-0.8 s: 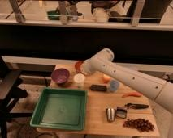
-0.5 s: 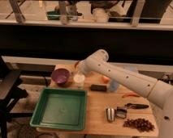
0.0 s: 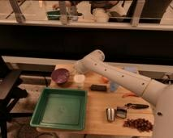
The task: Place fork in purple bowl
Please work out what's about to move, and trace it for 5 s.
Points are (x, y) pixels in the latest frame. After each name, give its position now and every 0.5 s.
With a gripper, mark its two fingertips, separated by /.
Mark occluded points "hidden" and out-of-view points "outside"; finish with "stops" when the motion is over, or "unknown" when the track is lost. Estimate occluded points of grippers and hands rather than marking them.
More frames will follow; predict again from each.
clear plastic fork: (67, 73) (65, 72) (64, 73) (63, 73) (62, 73) (61, 74) (60, 74) stops
robot's right gripper: (73, 71)/(73, 70) (71, 70)/(70, 69) (69, 70)/(68, 69) (67, 70)/(66, 69) (66, 71)/(65, 70) (64, 72)/(63, 71) (63, 72)/(62, 71) (62, 71)/(61, 70) stops

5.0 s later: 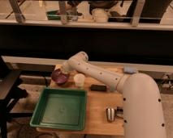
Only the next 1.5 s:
clear plastic fork: (59, 74) (59, 74) (60, 74) (61, 77)
robot's right gripper: (62, 71)/(61, 70) (63, 72)/(59, 67) (66, 76)/(56, 63) (67, 76)/(57, 63)

